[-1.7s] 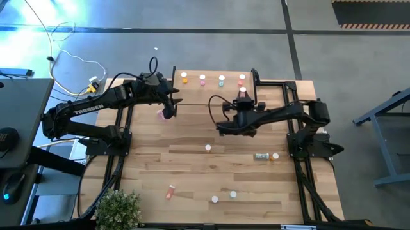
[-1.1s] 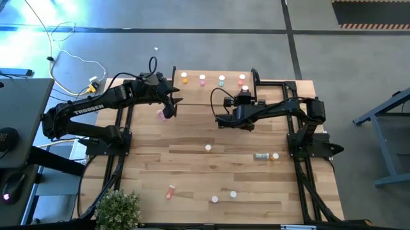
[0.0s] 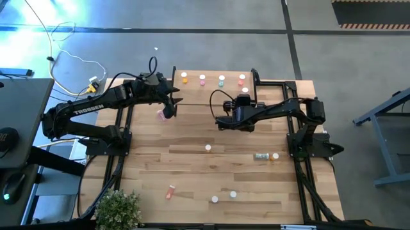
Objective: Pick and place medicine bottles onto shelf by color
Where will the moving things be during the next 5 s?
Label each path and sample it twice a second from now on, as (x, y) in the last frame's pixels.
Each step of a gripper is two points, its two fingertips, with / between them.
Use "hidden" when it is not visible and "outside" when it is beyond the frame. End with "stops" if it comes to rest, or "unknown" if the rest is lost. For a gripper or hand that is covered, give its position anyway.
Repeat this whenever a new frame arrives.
robot's right gripper: (240, 95)/(247, 95) (240, 93)/(248, 94) (241, 93)/(248, 93) (242, 90)/(249, 91) (245, 85)/(253, 86) (251, 76)/(259, 74) (250, 93)/(254, 89) (247, 105)/(248, 100) (245, 104)/(246, 98) stops

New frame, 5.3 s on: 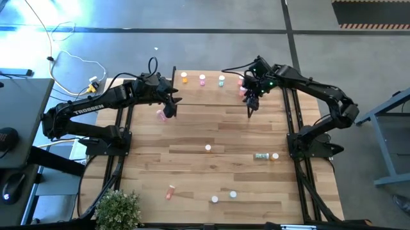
robot's left gripper: (178, 91)/(182, 98) (178, 91)/(182, 98) (178, 91)/(182, 98) (178, 102)/(180, 109) (178, 121)/(180, 127) (189, 128)/(191, 137) (202, 136)/(204, 146) (206, 141)/(207, 151) (208, 143)/(209, 153) (210, 144)/(210, 153) (210, 147)/(210, 151)
robot's right gripper: (243, 101)/(244, 96) (243, 101)/(245, 97) (237, 123)/(241, 119) (239, 138)/(243, 134) (249, 140)/(253, 135) (254, 136)/(257, 130) (252, 125)/(256, 119) (246, 121)/(251, 117) stops

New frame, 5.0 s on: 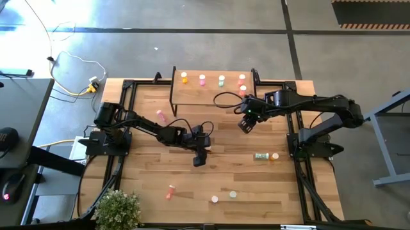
orange bottle with white cap: (208, 149) (207, 146) (193, 116) (179, 84) (181, 85) (183, 86) hidden hidden (184, 89) stops
robot's left gripper: (210, 147)/(210, 151) (209, 143)/(209, 147) (196, 114)/(198, 118) (182, 79)/(184, 83) (184, 85)/(186, 88) (184, 86)/(186, 90) (183, 85)/(186, 89) (185, 86)/(187, 89) (184, 86)/(187, 89) (183, 85)/(188, 91) (181, 81)/(186, 88)

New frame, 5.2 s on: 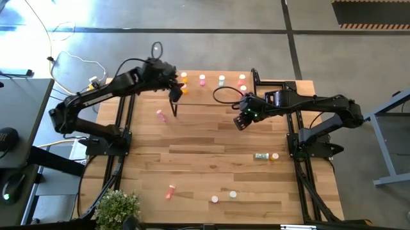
pink bottle with white cap: (215, 199) (215, 199) (215, 199) (215, 199) (215, 199) (215, 199) (215, 199) (214, 198) (211, 194) (202, 167) (201, 112)
robot's left gripper: (178, 77)/(184, 84) (182, 102)/(184, 111) (183, 126)/(185, 134) (182, 137)/(184, 147) (181, 140)/(182, 150) (180, 139)/(182, 148) (179, 138)/(182, 148) (179, 138)/(182, 147) (179, 133)/(181, 142) (175, 120)/(178, 129) (174, 106)/(178, 115)
robot's right gripper: (240, 119)/(245, 116) (234, 133)/(239, 127) (231, 166)/(229, 157) (227, 193)/(221, 184) (221, 203)/(215, 195) (219, 204)/(212, 196) (217, 204)/(212, 197) (215, 203)/(213, 199) (211, 197)/(209, 193) (201, 169)/(199, 165) (201, 111)/(202, 106)

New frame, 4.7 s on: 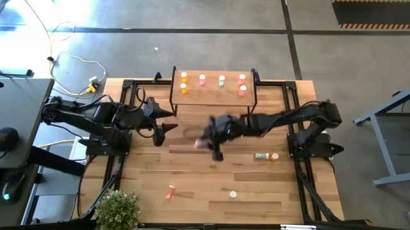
pink bottle with white cap: (199, 144) (202, 91) (208, 84) (203, 89) stops
robot's left gripper: (175, 115)/(178, 124) (173, 101)/(178, 110) (171, 95)/(177, 104) (170, 92)/(176, 101) (170, 92)/(176, 100) (170, 92)/(176, 100) (170, 92)/(176, 100) (170, 92)/(176, 100) (170, 92)/(176, 100) (171, 95)/(177, 104) (173, 98)/(177, 106)
robot's right gripper: (198, 147)/(197, 142) (202, 94)/(203, 90) (205, 85)/(206, 81) (200, 92)/(202, 88) (200, 93)/(201, 89) (201, 93)/(202, 89) (200, 93)/(202, 88) (201, 91)/(203, 85) (200, 88)/(203, 83) (204, 101)/(207, 95) (215, 127)/(216, 120)

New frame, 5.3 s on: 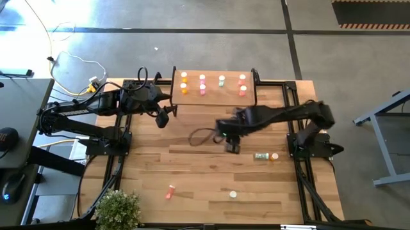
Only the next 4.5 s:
coral red bottle with white cap: (170, 192) (170, 192) (170, 192) (170, 192) (170, 192) (170, 192) (170, 192) (170, 192) hidden (182, 192)
robot's left gripper: (173, 97)/(177, 106) (175, 110)/(179, 118) (180, 141)/(183, 149) (173, 169)/(177, 177) (166, 182)/(172, 189) (163, 188)/(170, 195) (165, 189)/(172, 195) (164, 190)/(170, 195) (166, 193)/(168, 195) (177, 192)/(179, 196)
robot's right gripper: (228, 136)/(230, 129) (243, 147)/(246, 140) (249, 145)/(252, 138) (250, 144)/(253, 137) (249, 141)/(252, 134) (248, 137)/(252, 130) (248, 136)/(251, 130) (247, 136)/(251, 130) (247, 136)/(251, 130) (239, 143)/(242, 135)

